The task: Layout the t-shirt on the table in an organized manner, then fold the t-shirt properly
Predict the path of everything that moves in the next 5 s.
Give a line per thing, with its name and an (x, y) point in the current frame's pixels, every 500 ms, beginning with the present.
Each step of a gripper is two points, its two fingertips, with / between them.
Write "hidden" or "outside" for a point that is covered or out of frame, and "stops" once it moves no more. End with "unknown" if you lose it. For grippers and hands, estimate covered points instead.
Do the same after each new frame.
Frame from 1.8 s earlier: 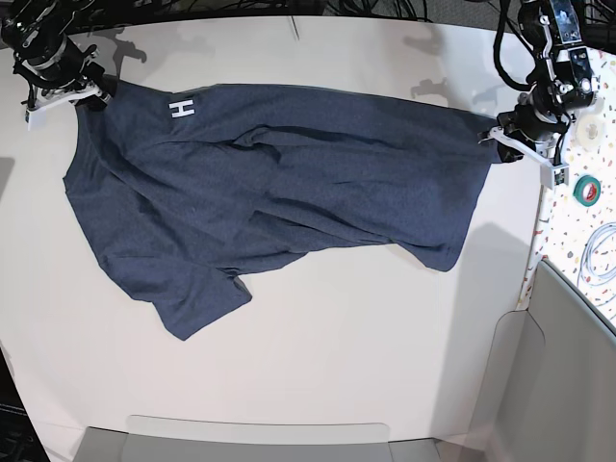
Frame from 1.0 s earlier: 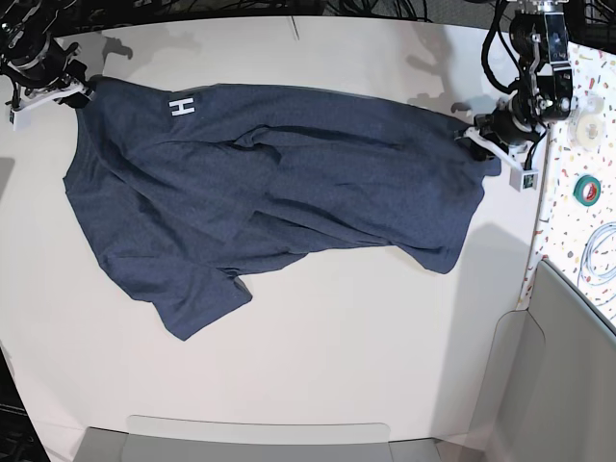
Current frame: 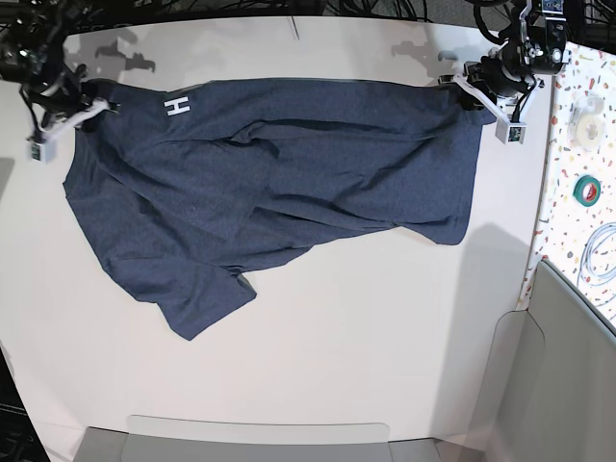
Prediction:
navy blue t-shirt: (256, 179) (256, 179) (256, 166) (255, 148) (252, 139) (249, 134) (246, 132) (240, 131) (229, 125) stops
robot's left gripper: (467, 93)/(463, 93) (467, 93)/(463, 93) (467, 86)/(463, 85) (508, 63)/(504, 64) (496, 42)/(492, 42) (494, 61)/(491, 61) (494, 59)/(491, 60) (494, 55)/(491, 55) (514, 53)/(510, 54) (514, 65)/(510, 65) (530, 78)/(526, 79)
robot's right gripper: (101, 117)/(100, 117) (108, 111)/(108, 111) (102, 100)/(102, 100) (90, 76)/(90, 76) (86, 53)/(86, 53) (85, 53)/(85, 53) (83, 54)/(83, 54) (72, 55)/(72, 55) (67, 48)/(67, 48) (77, 58)/(62, 62) (34, 74)/(18, 77)

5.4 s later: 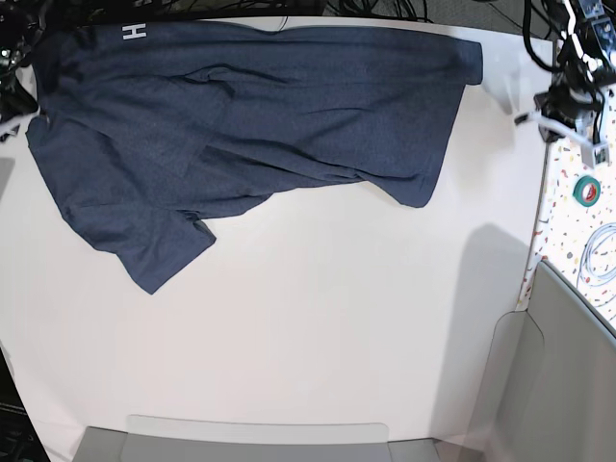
navy blue t-shirt: (229, 125) (229, 125) (229, 125) (232, 127) (237, 130) (240, 133) (237, 132) (235, 132) (237, 133) stops
robot's left gripper: (546, 132)/(540, 134) (469, 234)/(454, 238) (431, 207)/(417, 213) (391, 192)/(379, 197) (395, 167)/(388, 170) (428, 213)/(427, 214) (418, 161)/(417, 161) (415, 136)/(406, 139) (443, 173)/(435, 178) (428, 169)/(419, 174) (418, 175)/(409, 181)
robot's right gripper: (9, 126)/outside (85, 172)/(69, 169) (83, 166)/(67, 162) (99, 160)/(84, 158) (105, 160)/(89, 157) (108, 157)/(93, 154) (110, 152)/(95, 149) (111, 148)/(95, 146) stops

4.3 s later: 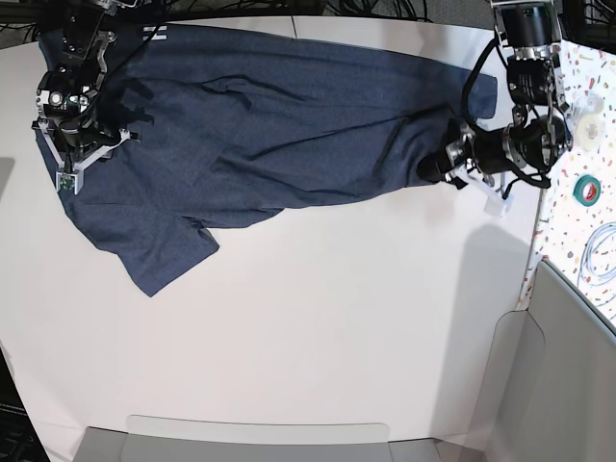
navy blue t-shirt: (238, 133) (239, 134) (241, 134) (246, 139) (248, 144) (248, 145) stops
robot's left gripper: (428, 165)/(419, 170) (427, 175)/(418, 180) (411, 178)/(410, 179) (421, 233)/(420, 234) (444, 266)/(443, 266) (442, 244)/(434, 258) (471, 280)/(461, 288) (434, 195)/(431, 196) (445, 150)/(441, 151) (457, 135)/(453, 136) (457, 135)/(453, 135)
robot's right gripper: (111, 147)/(95, 144) (111, 147)/(95, 144) (111, 146)/(96, 143) (111, 144)/(96, 141) (111, 143)/(96, 141) (113, 144)/(98, 141) (101, 205)/(84, 201) (127, 237)/(127, 237) (123, 248)/(123, 248) (83, 249)/(83, 249) (121, 268)/(121, 268)

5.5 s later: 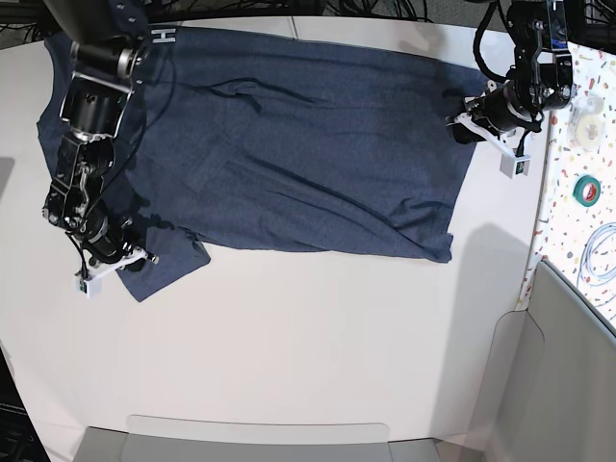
robot's left gripper: (458, 135)/(454, 135) (458, 133)/(454, 134) (458, 132)/(454, 133) (459, 132)/(453, 133) (459, 132)/(452, 133) (459, 132)/(452, 133) (458, 132)/(452, 133) (459, 141)/(452, 142) (481, 235)/(465, 243) (461, 239)/(450, 250) (434, 246)/(423, 257)
robot's right gripper: (145, 247)/(145, 247) (115, 255)/(115, 255) (90, 268)/(90, 268) (76, 300)/(65, 287) (55, 222)/(45, 211) (58, 212)/(50, 201) (80, 218)/(71, 208) (97, 215)/(96, 214) stops

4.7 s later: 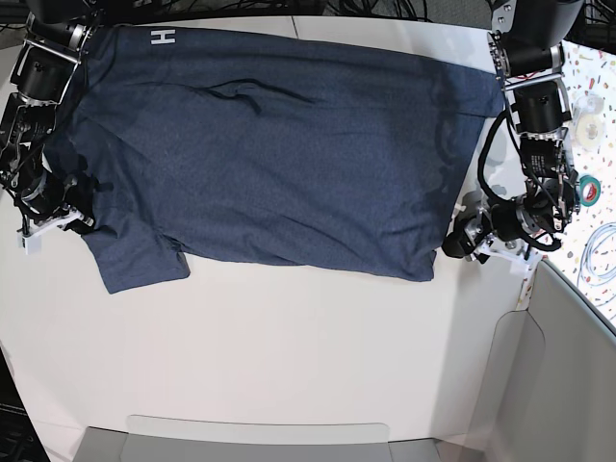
robot's left gripper: (449, 237)/(439, 249) (426, 252)/(415, 264) (433, 252)/(423, 265) (448, 247)/(442, 262) (425, 249)/(420, 267) (427, 251)/(422, 270) (426, 253)/(421, 273) (417, 257)/(412, 276) (403, 268)/(392, 285) (415, 271)/(410, 276) (416, 274)/(415, 275)
robot's right gripper: (99, 215)/(98, 214) (103, 216)/(103, 215) (104, 216)/(103, 216) (104, 215)/(103, 214) (105, 215)/(104, 214) (110, 216)/(109, 215) stops

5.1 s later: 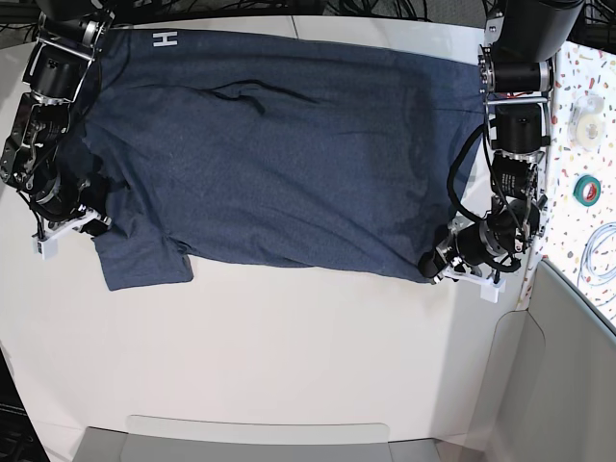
navy blue t-shirt: (252, 156) (257, 159) (261, 152) (269, 134) (265, 124) (257, 114) (256, 113) (255, 113) (258, 111) (261, 110) (264, 109)
robot's left gripper: (417, 274)/(416, 275) (428, 281)/(426, 282) (448, 242)/(447, 242) (487, 221)/(485, 221) (472, 179)/(471, 179) (476, 147)/(474, 147) (478, 135)/(477, 135) (478, 135)/(477, 135) (478, 135)/(476, 135) (480, 144)/(478, 143) (481, 130)/(480, 130)
robot's right gripper: (112, 218)/(111, 218) (107, 219)/(106, 219) (101, 210)/(100, 210) (66, 178)/(64, 178) (72, 154)/(71, 154) (64, 132)/(62, 132) (69, 129)/(64, 128) (47, 163)/(15, 156) (104, 201)/(79, 191) (142, 202)/(119, 200) (145, 179)/(144, 179)

